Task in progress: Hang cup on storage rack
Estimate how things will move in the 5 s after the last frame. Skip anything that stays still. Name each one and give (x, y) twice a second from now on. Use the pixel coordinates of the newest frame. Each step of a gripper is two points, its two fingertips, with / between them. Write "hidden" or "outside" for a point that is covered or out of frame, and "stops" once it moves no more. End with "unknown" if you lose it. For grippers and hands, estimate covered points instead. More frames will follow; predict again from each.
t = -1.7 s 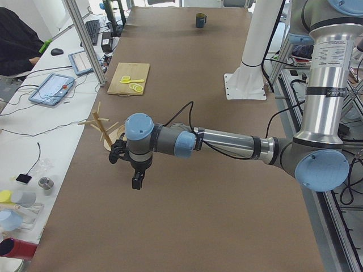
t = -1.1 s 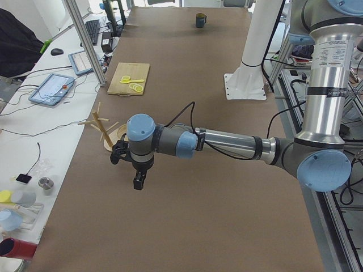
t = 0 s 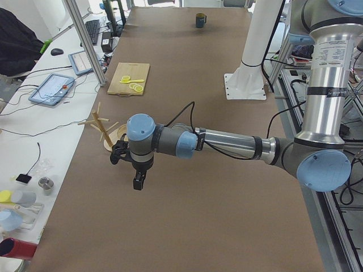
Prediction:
dark teal mug: (201, 20) (201, 20) (201, 20) (201, 20) (201, 20) (201, 20) (201, 20) (200, 21) (199, 21) (190, 26) (177, 31)
robot's left gripper: (140, 187)/(147, 168) (140, 187)/(146, 167) (139, 185)/(145, 166) (138, 184)/(145, 165) (138, 184)/(144, 165) (137, 183)/(144, 164) (136, 182)/(143, 163) (136, 182)/(143, 163) (136, 183)/(143, 164) (134, 182)/(140, 164) (132, 181)/(139, 162)
robot's right gripper: (175, 4)/outside (177, 5)/(179, 0) (192, 6)/(192, 2) (198, 11)/(197, 6) (199, 12)/(199, 8) (197, 13)/(197, 9) (197, 14)/(196, 11) (198, 16)/(197, 13) (198, 16)/(198, 16) (191, 13)/(191, 13) (176, 15)/(176, 14)

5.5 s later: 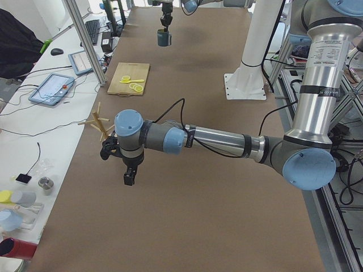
dark teal mug: (164, 38) (174, 56) (181, 67) (180, 71) (179, 75) (178, 78) stops
robot's left gripper: (132, 183)/(139, 164) (132, 183)/(139, 164) (131, 182)/(138, 163) (131, 181)/(138, 163) (129, 177)/(136, 159) (130, 149)/(138, 133) (154, 109)/(160, 95) (174, 84)/(180, 74) (178, 84)/(185, 76) (185, 85)/(192, 77) (184, 86)/(190, 79)
robot's right gripper: (167, 37)/(167, 37) (178, 55)/(178, 55) (183, 64)/(184, 64) (181, 69)/(181, 69) (178, 71)/(181, 69) (170, 56)/(178, 52) (165, 37)/(172, 35) (164, 31)/(171, 28) (164, 30)/(170, 26) stops

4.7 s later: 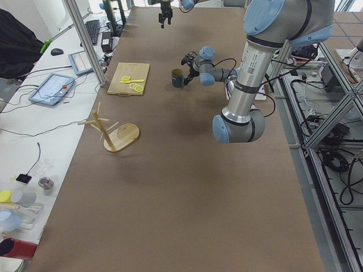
dark teal mug: (178, 78) (178, 78) (178, 78) (178, 78) (177, 77) (173, 76) (156, 75) (140, 75) (126, 76) (114, 77) (108, 78)
robot's left gripper: (185, 85)/(191, 78) (184, 86)/(190, 80) (184, 86)/(188, 81) (183, 84)/(187, 80) (182, 84)/(185, 81) (178, 78)/(179, 77) (164, 71)/(166, 68) (150, 76)/(150, 73) (132, 78)/(132, 74) (124, 75)/(123, 72) (118, 75)/(116, 72)

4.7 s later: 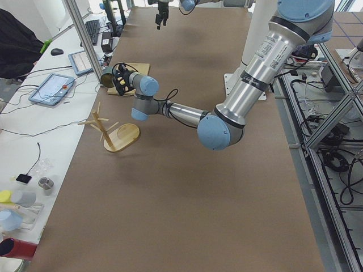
dark teal mug: (109, 78) (108, 79) (107, 80) (106, 83) (105, 87) (104, 91) (102, 94) (101, 99) (99, 104) stops
robot's left gripper: (121, 75)/(119, 71) (117, 75)/(115, 72) (117, 75)/(114, 73) (116, 79)/(113, 77) (114, 83)/(112, 81) (112, 86)/(110, 84) (111, 89)/(108, 87) (109, 92)/(107, 90) (108, 98)/(106, 96) stops

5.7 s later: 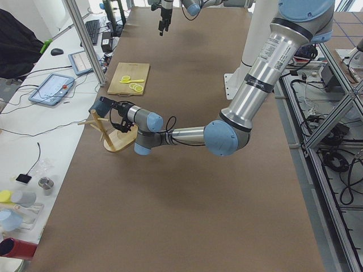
robot's left gripper: (113, 105)/(101, 99) (109, 105)/(96, 98) (107, 104)/(92, 96) (96, 103)/(81, 89) (95, 134)/(90, 110) (79, 162)/(84, 137) (87, 182)/(95, 163) (120, 185)/(127, 165) (133, 186)/(139, 167) (141, 187)/(147, 168) (145, 190)/(152, 171)
robot's right gripper: (161, 36)/(166, 32) (162, 36)/(167, 32) (162, 36)/(167, 32) (163, 36)/(168, 32) (164, 36)/(168, 31) (164, 36)/(169, 31) (164, 34)/(169, 30) (166, 24)/(169, 20) (172, 12)/(174, 7) (175, 7)/(178, 3) (176, 4)/(179, 1)

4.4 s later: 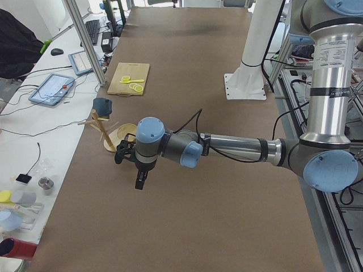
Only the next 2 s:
robot's left gripper: (140, 186)/(146, 167) (145, 190)/(151, 171) (146, 190)/(152, 171) (148, 192)/(155, 173) (149, 192)/(155, 173)

